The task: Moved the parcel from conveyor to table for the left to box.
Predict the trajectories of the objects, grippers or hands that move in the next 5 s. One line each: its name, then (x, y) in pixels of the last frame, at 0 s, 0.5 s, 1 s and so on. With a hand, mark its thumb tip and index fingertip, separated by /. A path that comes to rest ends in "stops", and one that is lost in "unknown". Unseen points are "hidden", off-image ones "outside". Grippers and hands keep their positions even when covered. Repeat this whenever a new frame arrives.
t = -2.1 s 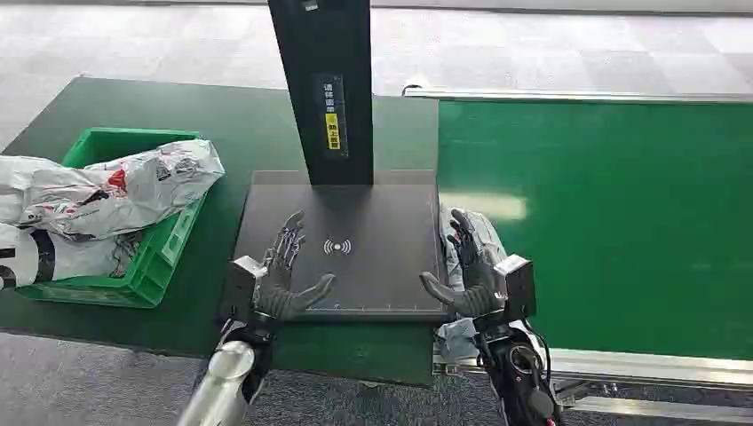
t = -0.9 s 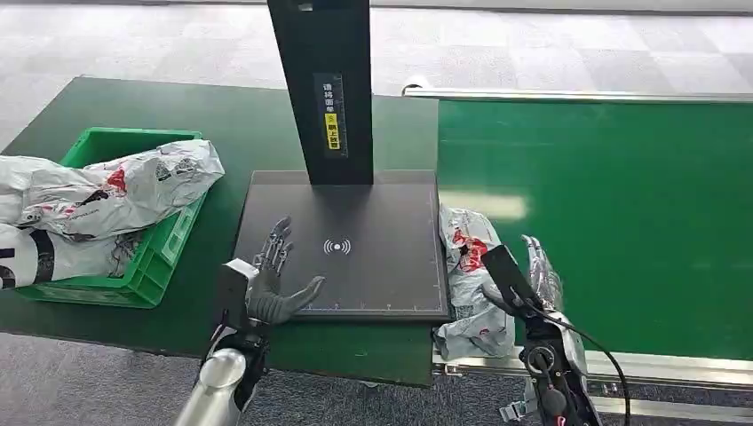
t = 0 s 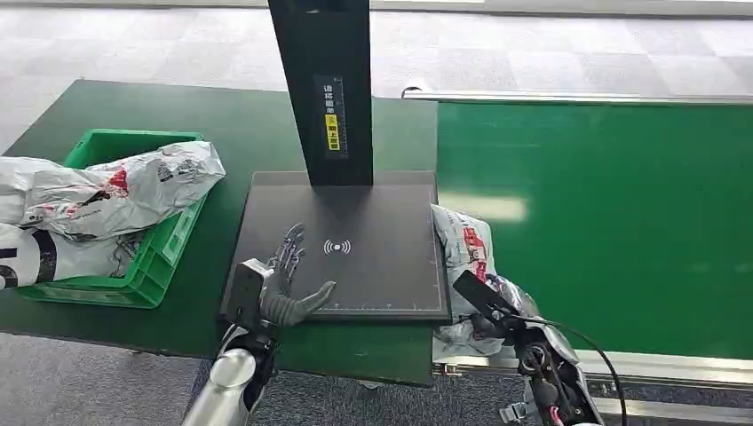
grey plastic parcel with red print: (467, 280) (466, 279) (471, 270) (518, 242) (542, 234) (486, 236) (410, 241) (389, 246) (389, 248) (392, 248) (395, 248)
left robot hand: (333, 284)/(301, 225) (330, 283)/(298, 224) (326, 284)/(294, 227) (324, 283)/(289, 224) (304, 268)/(258, 213) (273, 243)/(209, 195) (257, 224)/(184, 184) (262, 216)/(187, 179) (272, 220)/(202, 183) (273, 225)/(205, 188) (274, 230)/(209, 192)
right robot hand: (473, 321)/(487, 278) (474, 318)/(485, 277) (484, 294)/(493, 251) (544, 249)/(568, 212) (560, 242)/(595, 200) (506, 234)/(533, 186) (433, 238)/(442, 190) (403, 252)/(400, 210) (408, 257)/(408, 216) (415, 259)/(432, 213) (423, 261)/(457, 210)

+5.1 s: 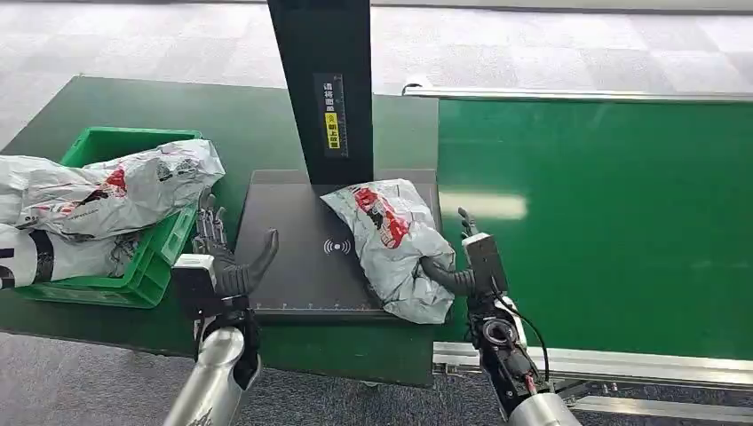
grey plastic parcel with red print: (395, 248) (398, 249) (401, 250) (404, 251) (404, 251) (404, 251) (404, 251) (406, 253) (410, 257) stops
left robot hand: (274, 231)/(209, 193) (277, 236)/(212, 193) (279, 242)/(214, 192) (281, 247)/(216, 192) (309, 243)/(253, 183) (336, 239)/(289, 173) (386, 221)/(347, 151) (437, 257)/(427, 195) (448, 298)/(457, 243) (441, 313)/(454, 258) (433, 317)/(449, 268)
right robot hand: (424, 261)/(460, 209) (430, 264)/(469, 204) (436, 266)/(477, 198) (442, 268)/(486, 193) (452, 261)/(495, 193) (461, 255)/(505, 194) (466, 262)/(510, 210) (464, 275)/(508, 222) (460, 275)/(504, 222) (456, 270)/(499, 222) (450, 278)/(491, 227)

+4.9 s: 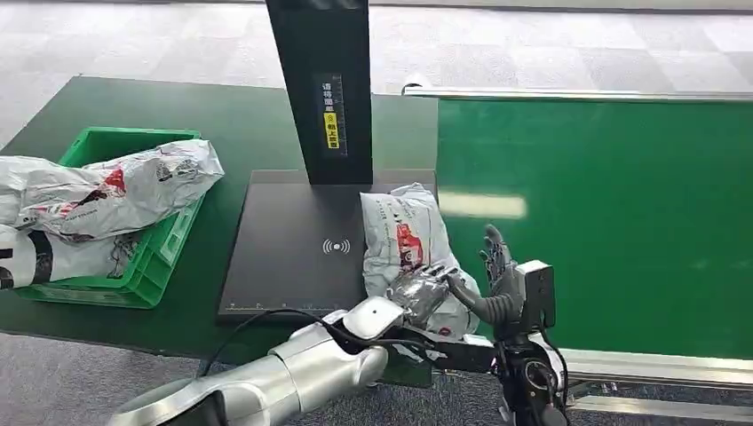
grey plastic parcel with red print: (415, 261) (404, 253) (384, 240) (321, 195) (213, 153) (38, 125) (10, 157) (33, 197) (22, 210) stops
long crumpled grey plastic parcel: (116, 189) (116, 189) (116, 189) (116, 189) (116, 189) (116, 189) (124, 188) (154, 183) (147, 183) stops
left robot hand: (433, 321)/(452, 269) (433, 300)/(438, 264) (402, 254)/(384, 209) (326, 214)/(296, 142) (215, 182)/(172, 109) (23, 159)/(0, 104) outside (151, 188)/(128, 138) (143, 190)/(86, 124) (102, 177)/(38, 131) (44, 177)/(1, 161)
right robot hand: (449, 277)/(489, 226) (454, 282)/(497, 231) (455, 280)/(499, 227) (462, 272)/(507, 221) (472, 281)/(515, 232) (480, 298)/(525, 248) (485, 297)/(529, 247) (489, 301)/(532, 248) (487, 303)/(529, 249) (483, 300)/(526, 247) (479, 298)/(521, 246)

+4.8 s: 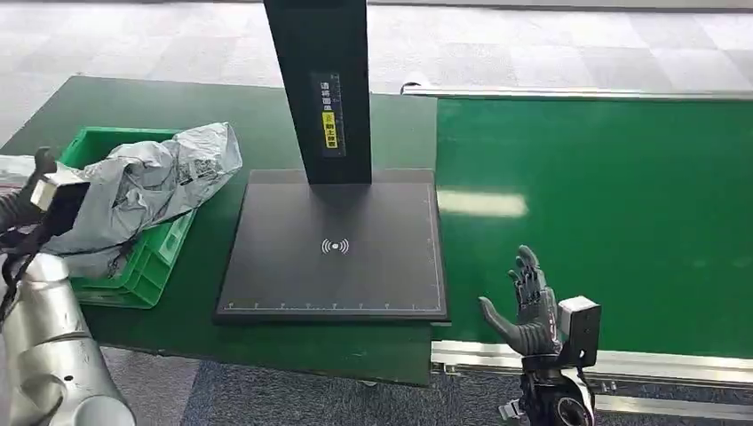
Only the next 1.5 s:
left robot hand: (46, 151)/(2, 147) (41, 215)/(0, 182) (64, 212)/(36, 164) (86, 208)/(72, 145)
right robot hand: (481, 298)/(524, 246) (476, 299)/(518, 246) (479, 288)/(525, 230) (481, 277)/(532, 214)

